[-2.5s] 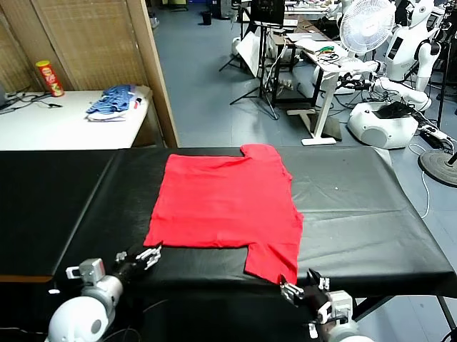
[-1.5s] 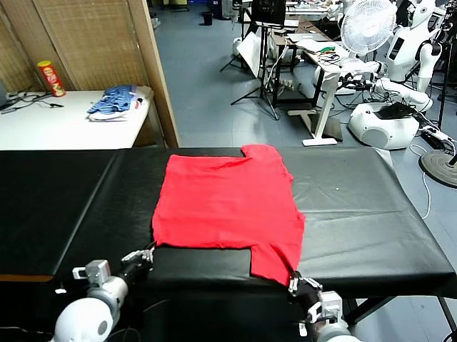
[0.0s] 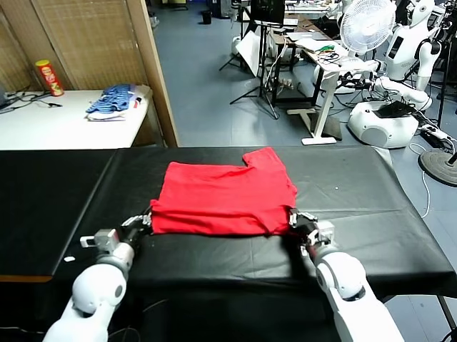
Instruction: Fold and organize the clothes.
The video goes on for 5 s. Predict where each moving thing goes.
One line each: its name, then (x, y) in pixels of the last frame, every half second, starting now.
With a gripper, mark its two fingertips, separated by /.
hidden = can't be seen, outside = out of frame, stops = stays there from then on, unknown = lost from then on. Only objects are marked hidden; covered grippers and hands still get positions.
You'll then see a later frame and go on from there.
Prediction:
red T-shirt: (227, 197) (228, 198) (229, 198) (229, 200) (228, 215) (226, 220) (225, 222) (224, 224) (224, 224) (224, 224) (219, 224)
robot's left gripper: (152, 208)/(154, 207) (139, 215)/(163, 214) (150, 232)/(164, 230) (156, 231)/(158, 231) (141, 244)/(143, 245) (123, 265)/(147, 269) (124, 224)/(154, 226) (146, 190)/(170, 189) (156, 184)/(177, 182) (167, 182)/(169, 182) (160, 178)/(162, 178)
robot's right gripper: (290, 202)/(285, 203) (308, 217)/(283, 224) (298, 226)/(290, 228) (301, 239)/(299, 239) (299, 259)/(297, 259) (312, 248)/(285, 254) (319, 188)/(292, 192) (298, 175)/(276, 177) (287, 178)/(268, 178) (276, 175)/(274, 175) (277, 173)/(275, 173)

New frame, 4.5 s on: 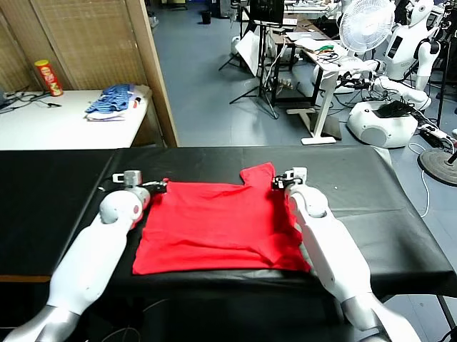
red T-shirt: (224, 224) (219, 224) (217, 230) (218, 237) stops
robot's left gripper: (167, 182)/(169, 182) (160, 178)/(162, 178) (148, 191)/(150, 191) (145, 205)/(147, 205) (145, 226)/(147, 227) (136, 231)/(156, 236) (141, 211)/(166, 211) (151, 220)/(159, 219) (148, 214)/(151, 214) (131, 213)/(157, 212) (136, 236)/(162, 234)
robot's right gripper: (276, 175)/(274, 175) (277, 173)/(275, 173) (284, 189)/(282, 189) (288, 213)/(286, 213) (290, 223)/(289, 223) (314, 208)/(292, 213) (299, 202)/(275, 205) (287, 205)/(273, 207) (283, 208)/(278, 208) (303, 206)/(278, 207) (304, 200)/(278, 202)

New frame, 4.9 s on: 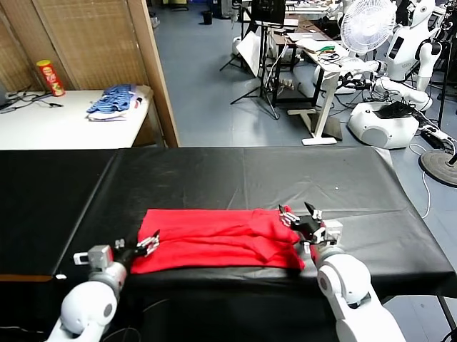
red T-shirt: (218, 239) (215, 239) (207, 237) (199, 234) (195, 232) (201, 232) stops
robot's left gripper: (135, 231)/(161, 229) (144, 238)/(155, 237) (124, 227)/(127, 228) (119, 218)/(122, 219) (189, 216)/(192, 216) (205, 215)/(209, 215) (201, 210)/(224, 204) (157, 216)/(183, 212) (151, 224)/(175, 217) (160, 229)/(177, 219) (173, 225)/(175, 224)
robot's right gripper: (304, 201)/(279, 203) (305, 198)/(279, 200) (310, 197)/(284, 198) (313, 202)/(286, 203) (318, 206)/(291, 206) (314, 205)/(287, 206) (281, 202)/(256, 206) (232, 208)/(208, 221) (250, 208)/(228, 221) (254, 199)/(227, 208) (263, 196)/(236, 205)

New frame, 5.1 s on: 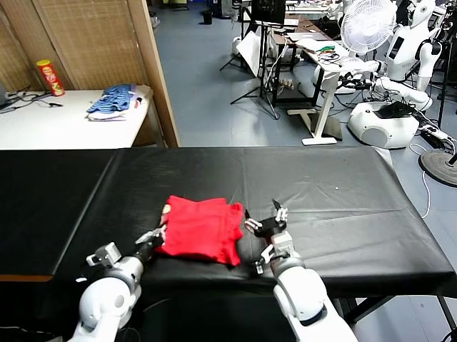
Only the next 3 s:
red T-shirt: (200, 229) (136, 221) (101, 209) (144, 226) (161, 233) (179, 230) (192, 228)
robot's left gripper: (170, 223)/(172, 222) (110, 210)/(113, 210) (78, 189)/(81, 190) (178, 223)/(181, 224) (186, 209)/(214, 219) (169, 210)/(198, 218) (144, 218)/(174, 222)
robot's right gripper: (270, 198)/(243, 206) (291, 204)/(263, 211) (290, 206)/(263, 213) (279, 209)/(252, 216) (228, 226)/(204, 231) (211, 226)/(204, 228) (249, 209)/(234, 218)

